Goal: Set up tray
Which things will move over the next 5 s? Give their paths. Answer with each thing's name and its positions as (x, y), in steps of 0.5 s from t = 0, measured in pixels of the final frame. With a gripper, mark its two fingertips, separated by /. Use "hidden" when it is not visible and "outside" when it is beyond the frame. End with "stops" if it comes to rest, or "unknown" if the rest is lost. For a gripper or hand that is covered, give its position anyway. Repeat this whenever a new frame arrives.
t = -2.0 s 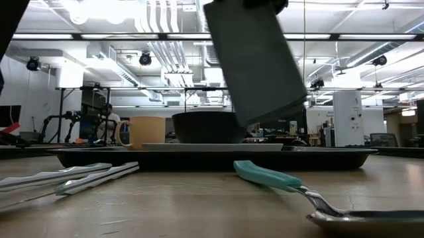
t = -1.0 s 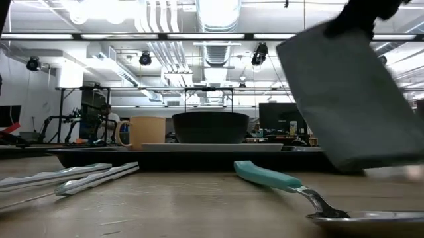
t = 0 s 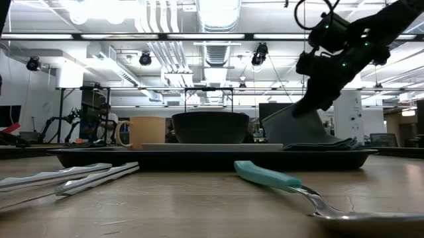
gray cloth napkin: (303, 131) (301, 130) (320, 143) (320, 143) (315, 145) (311, 146) stops
dark bowl: (211, 128) (211, 128) (211, 128) (211, 128) (204, 127) (197, 127) stops
white plate: (212, 147) (212, 147) (212, 147) (212, 147) (204, 147) (196, 147) stops
robot's left gripper: outside outside outside outside outside outside (173, 4)/outside (135, 32)/(134, 26) (128, 42)/(130, 33) (125, 46)/(127, 37) (122, 51)/(125, 42)
robot's right gripper: (292, 117)/(292, 117) (282, 102)/(282, 106) (284, 96)/(284, 102) (286, 140)/(286, 143) (267, 152)/(267, 154) (273, 126)/(273, 129) (306, 131)/(302, 136) (331, 105)/(321, 114) (327, 96)/(316, 105) (326, 80)/(311, 89) (295, 56)/(274, 64)

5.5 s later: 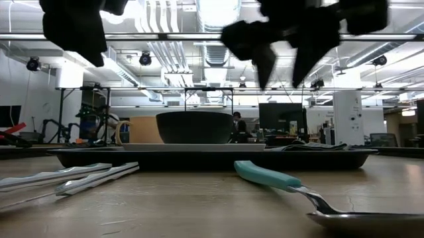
robot's left gripper: (98, 64)/(101, 55) (109, 70)/(115, 63) (82, 73)/(88, 67) (53, 87)/(66, 81) (29, 112)/(48, 107) (42, 64)/(55, 62) (75, 8)/(85, 3) outside outside stops
robot's right gripper: (288, 88)/(261, 91) (241, 114)/(218, 113) (263, 83)/(245, 84) (290, 25)/(274, 30) (316, 10)/(290, 14) (252, 73)/(225, 70) (127, 99)/(105, 91) (58, 131)/(38, 119) (23, 149)/(8, 136) outside outside

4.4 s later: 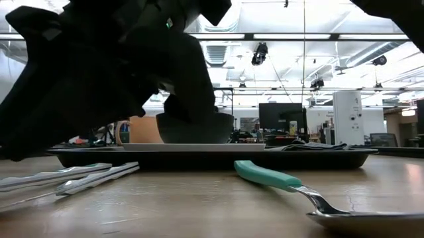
white-handled fork: (33, 180) (33, 180) (36, 180) (38, 180) (41, 180) (39, 180) (37, 181) (42, 182) (58, 178) (71, 176) (74, 177)
white-handled knife: (65, 189) (65, 189) (67, 189) (69, 189) (72, 189) (72, 189) (72, 189) (73, 189) (85, 188) (93, 187) (93, 187)
robot's right gripper: (4, 152)/outside outside (17, 195)/(3, 180) (27, 203)/(14, 189) (39, 208)/(26, 194) (6, 175)/outside outside (14, 198)/(3, 187) (7, 189)/(6, 189) (41, 126)/(41, 126) (53, 123)/(50, 122)

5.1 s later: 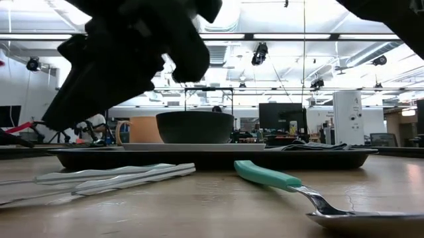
white-handled fork: (74, 177) (74, 177) (75, 177) (92, 145) (139, 109) (178, 110) (215, 117) (252, 123) (269, 137) (274, 146) (275, 148)
robot's left gripper: outside outside outside outside outside outside outside (90, 2)/outside (89, 2)/outside (88, 3)/outside (85, 6)/(87, 3)
robot's right gripper: (52, 125)/(48, 124) (58, 169)/(51, 164) (57, 187)/(56, 186) (85, 139)/(85, 138) (163, 115)/(163, 115) (194, 91)/(194, 91) (259, 66)/(259, 66) (274, 112)/(274, 112) (265, 143)/(265, 143) (267, 146)/(267, 146) (266, 146)/(275, 146)

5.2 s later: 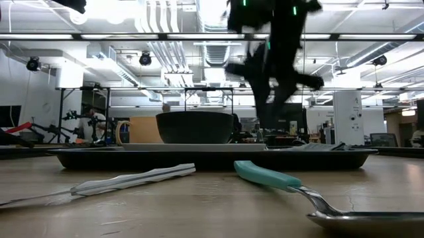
white-handled knife: (93, 187) (93, 187) (93, 187) (93, 187) (93, 187) (93, 187) (99, 187) (103, 185) (138, 136) (201, 59) (236, 63)
robot's left gripper: (83, 8)/(85, 5) (82, 9)/(83, 6) (82, 9)/(83, 6) (82, 10)/(82, 7) (82, 9)/(82, 6) (82, 9)/(83, 5) (83, 8)/(84, 4) (83, 7)/(84, 4) (82, 8)/(83, 4) (82, 8)/(83, 5) (79, 19)/(79, 16)
robot's right gripper: (260, 121)/(269, 122) (220, 25)/(213, 32) (164, 110)/(152, 112) (131, 161)/(114, 159) (105, 154)/(91, 152) (95, 186)/(80, 180) (101, 210)/(90, 203) (97, 208)/(96, 208) (113, 135)/(112, 135) (196, 56)/(196, 56) (229, 63)/(229, 63)

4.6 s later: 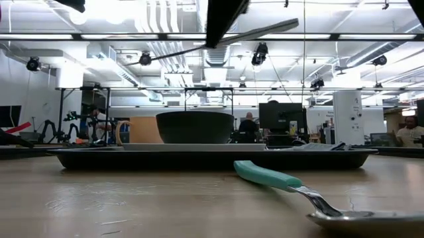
white-handled knife: (213, 44) (241, 67) (273, 102) (292, 138) (297, 147) stops
robot's left gripper: (82, 8)/(83, 5) (75, 24)/(75, 21) (71, 33)/(71, 32) (72, 33)/(70, 32) (72, 33)/(70, 32) (71, 33)/(70, 32) (70, 33)/(69, 32) (66, 35)/(65, 34) (67, 36)/(65, 34) (69, 34)/(67, 32) (69, 34)/(67, 31)
robot's right gripper: (209, 50)/(209, 50) (235, 73)/(235, 73) (265, 106)/(265, 106) (286, 141)/(286, 141) (288, 154)/(288, 154) (284, 157)/(290, 157) (280, 123)/(284, 122) (290, 94)/(284, 93) (268, 66)/(245, 56) (261, 110)/(233, 98) (311, 116)/(264, 101)

